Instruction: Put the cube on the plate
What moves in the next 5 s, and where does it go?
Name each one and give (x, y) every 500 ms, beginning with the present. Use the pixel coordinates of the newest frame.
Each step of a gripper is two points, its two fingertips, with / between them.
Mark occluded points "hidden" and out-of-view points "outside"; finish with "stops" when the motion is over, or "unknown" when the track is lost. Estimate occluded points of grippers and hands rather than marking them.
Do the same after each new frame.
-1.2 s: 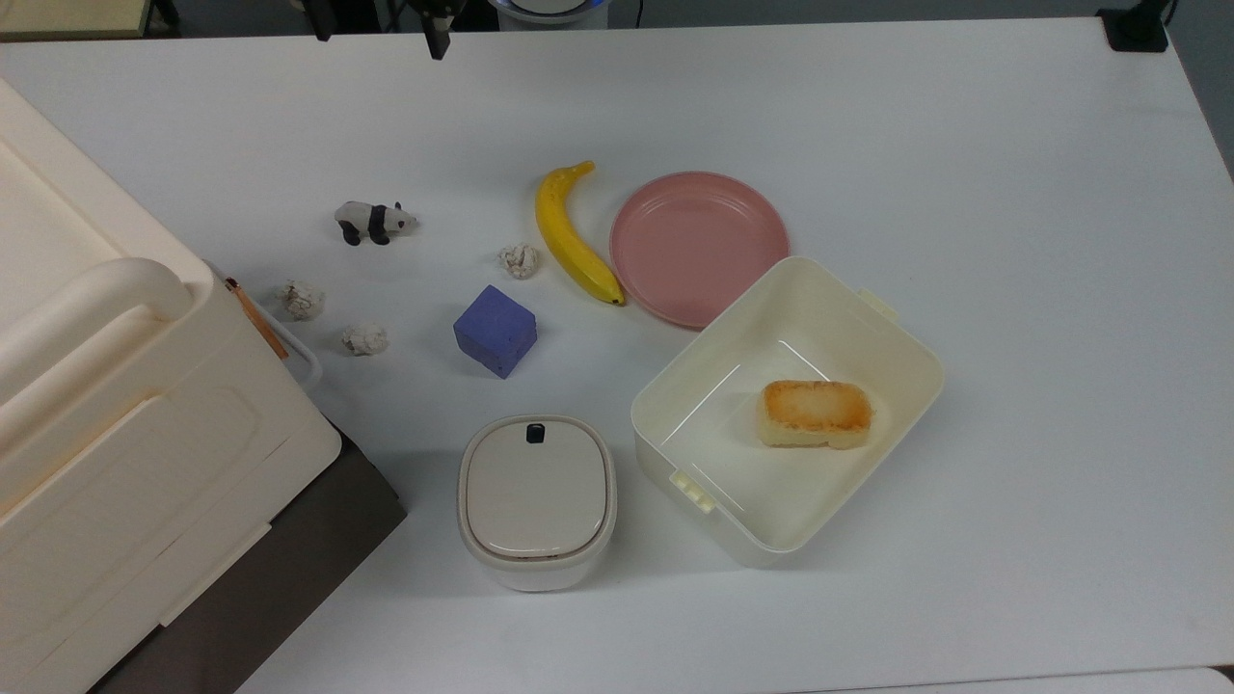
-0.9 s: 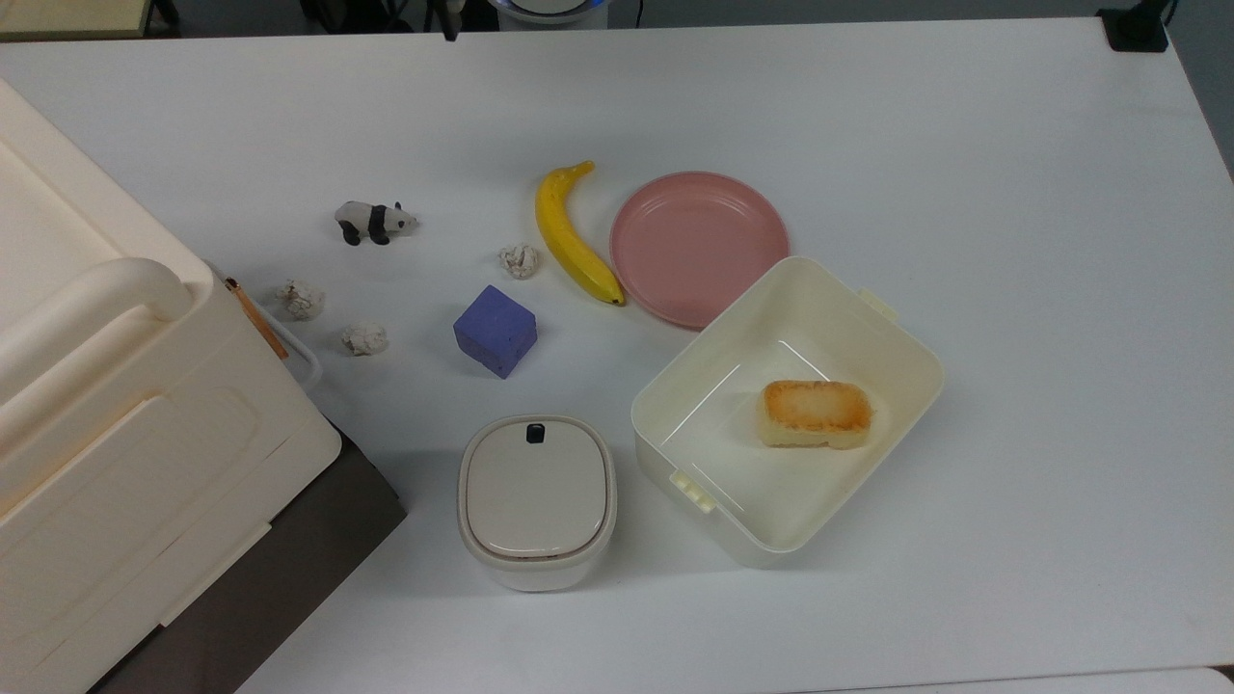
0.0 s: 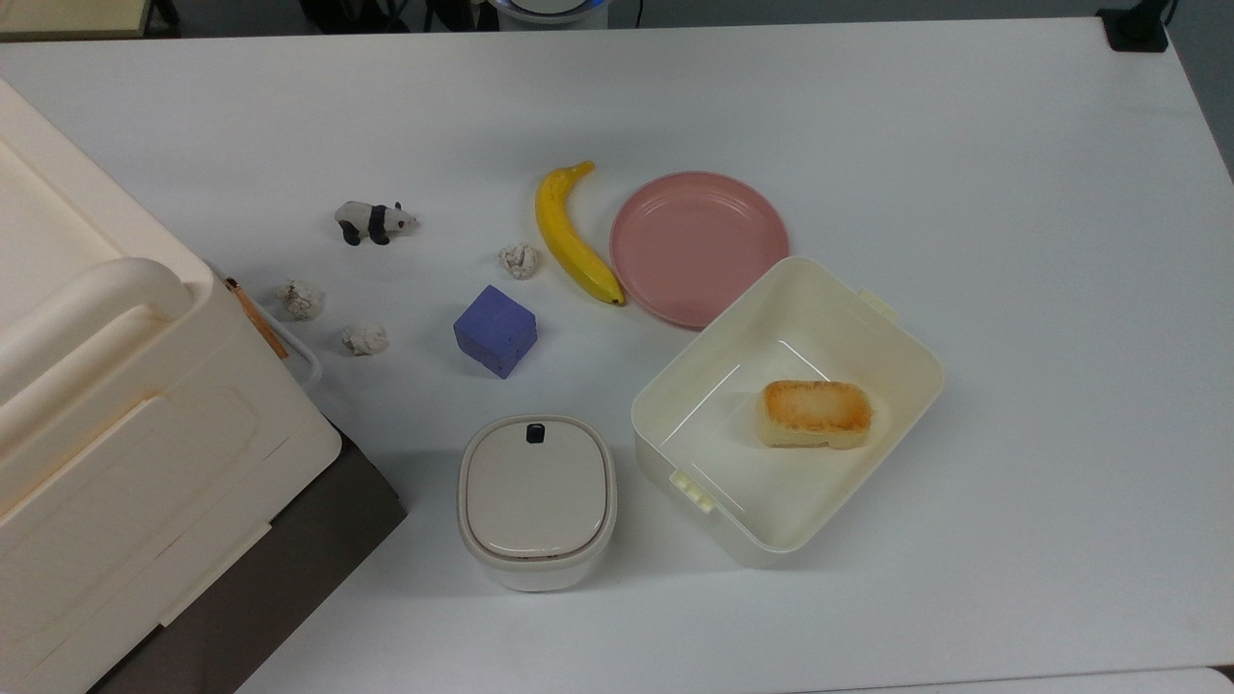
gripper: (361, 14)/(467, 23) (348, 31)/(457, 38) (341, 33)/(450, 39) (341, 32)/(451, 38) (344, 12)/(453, 15) outside outside (390, 85)/(491, 83) (427, 183)/(508, 213) (461, 259)/(518, 309) (490, 320)/(544, 375)

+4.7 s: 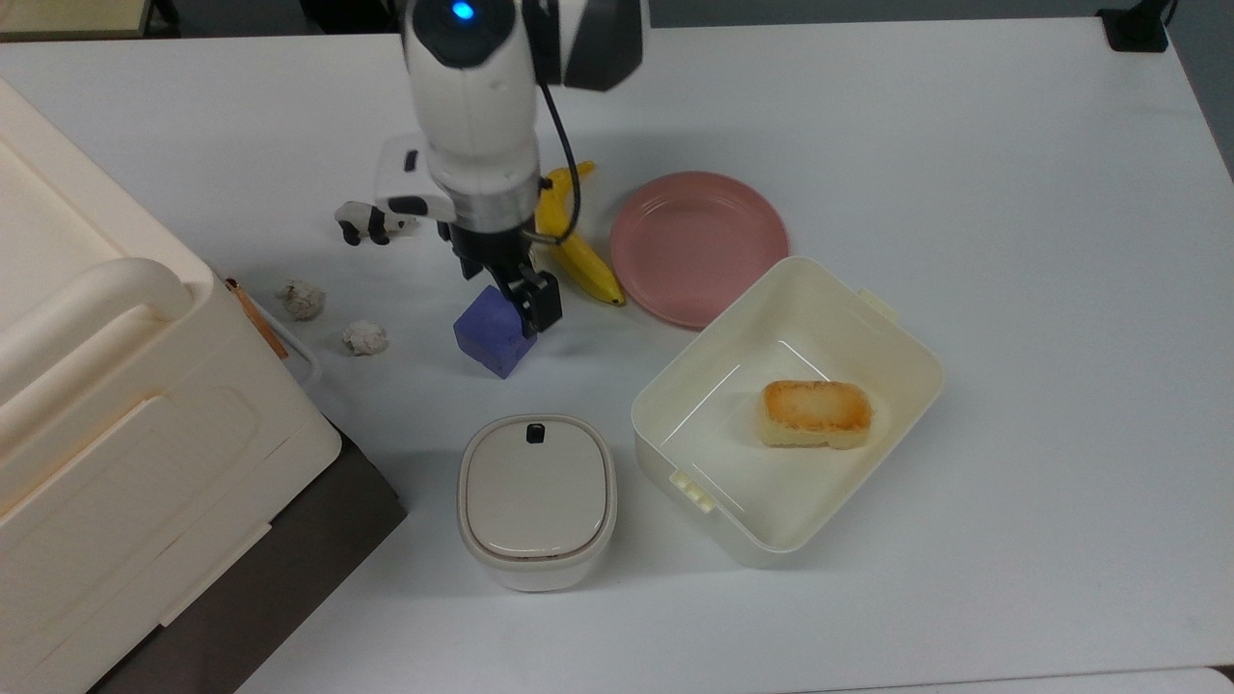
purple cube: (496, 330) (502, 344) (497, 342) (520, 248) (634, 167) (712, 206) (733, 226) stops
gripper: (476, 280)/(531, 332) (491, 330)/(543, 383) (482, 347)/(515, 381) (504, 239)/(543, 275) (624, 148)/(670, 177) (660, 109)/(733, 154) (653, 109)/(728, 156) (580, 73)/(661, 121) outside outside outside

